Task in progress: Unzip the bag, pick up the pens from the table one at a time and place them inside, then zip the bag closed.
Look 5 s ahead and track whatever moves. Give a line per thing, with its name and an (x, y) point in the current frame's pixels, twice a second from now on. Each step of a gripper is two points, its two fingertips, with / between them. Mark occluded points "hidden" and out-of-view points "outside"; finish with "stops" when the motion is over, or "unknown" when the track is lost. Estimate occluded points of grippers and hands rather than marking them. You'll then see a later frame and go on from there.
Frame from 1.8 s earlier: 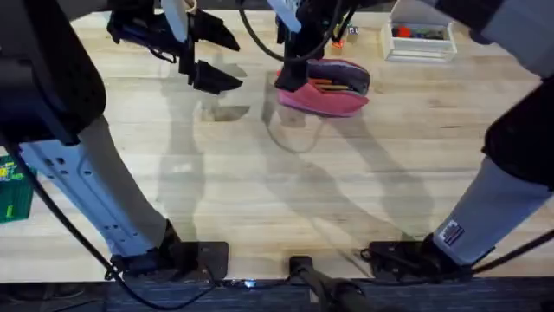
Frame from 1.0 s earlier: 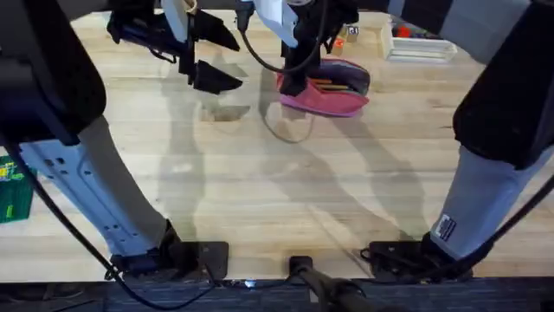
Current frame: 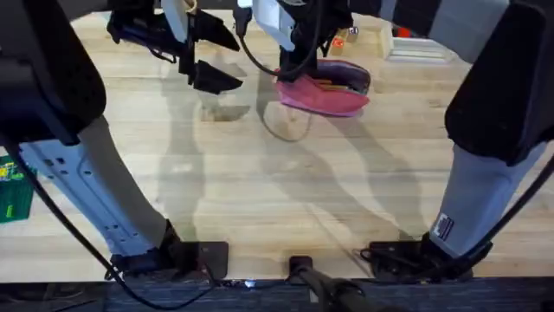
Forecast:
robot's left gripper: (240, 48)/(242, 79) (240, 48)/(242, 79) (240, 48)/(242, 79) (240, 48)/(242, 79) (240, 48)/(242, 79) (242, 56)/(244, 83) (260, 70)/(261, 91) (285, 71)/(284, 95) (285, 70)/(284, 92) (285, 80)/(285, 80) (288, 81)/(288, 81)

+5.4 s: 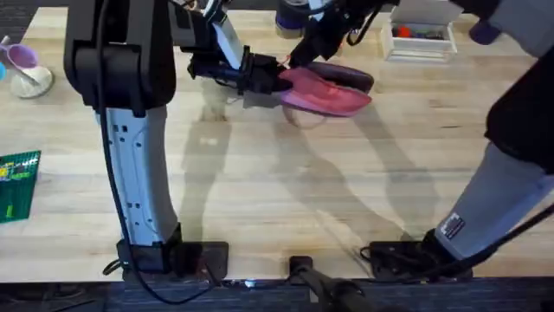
pink zippered pencil pouch: (326, 89) (332, 90) (336, 92) (334, 92) (328, 90) (321, 88) (316, 88) stops
robot's left gripper: (291, 79)/(291, 79) (296, 80)/(296, 80) (299, 81)/(299, 81) (296, 80)/(296, 80) (285, 78)/(285, 78) (285, 78)/(285, 78) (285, 76)/(285, 80) (285, 65)/(284, 91) (285, 57)/(283, 83) (305, 28)/(295, 65) (312, 47)/(302, 81)
robot's right gripper: (293, 61)/(294, 61) (309, 63)/(309, 63) (322, 67)/(322, 67) (370, 66)/(371, 66) (403, 67)/(403, 67) (395, 73)/(403, 65) (367, 91)/(383, 69) (371, 73)/(389, 42) (380, 69)/(402, 35) (375, 63)/(409, 46) (376, 70)/(411, 57)

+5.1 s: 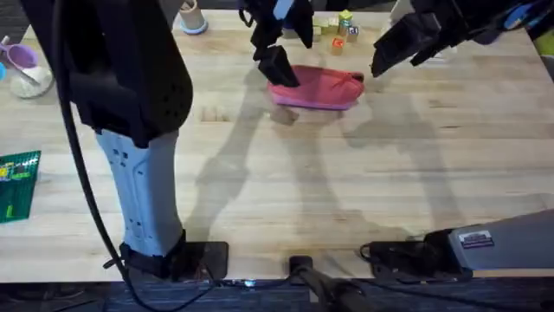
robot's left gripper: (312, 47)/(302, 81) (311, 46)/(306, 78) (319, 58)/(314, 88) (317, 73)/(315, 82) (317, 75)/(316, 79) stops
robot's right gripper: (376, 69)/(411, 58) (381, 67)/(419, 59) (399, 62)/(441, 54) (399, 61)/(441, 54) (382, 96)/(418, 89) (363, 75)/(400, 89) (345, 62)/(379, 85) (337, 76)/(366, 93) (331, 72)/(354, 87) (341, 76)/(352, 84) (349, 80)/(349, 80)

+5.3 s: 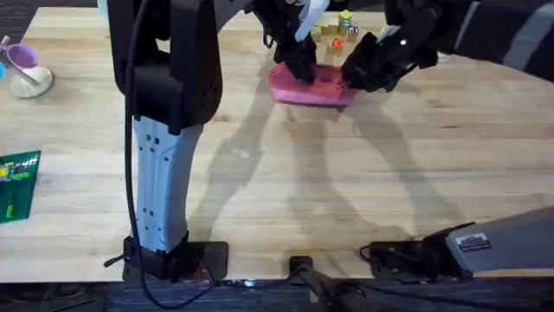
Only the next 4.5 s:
pink zippered pencil pouch: (315, 85) (320, 87) (325, 88) (328, 89) (329, 89) (327, 89) stops
robot's left gripper: (317, 75)/(317, 75) (322, 76)/(322, 76) (330, 78)/(330, 78) (328, 79)/(328, 79) (329, 79)/(329, 79) (328, 79)/(328, 79) (324, 77)/(324, 78) (321, 62)/(317, 91) (297, 31)/(309, 62) outside/(294, 20)
robot's right gripper: (351, 79)/(351, 79) (358, 80)/(358, 80) (374, 81)/(374, 81) (391, 77)/(391, 77) (398, 89)/(398, 89) (399, 88)/(407, 95) (404, 73)/(449, 89) (415, 68)/(464, 82) (447, 56)/(511, 59) (456, 57)/(527, 50)

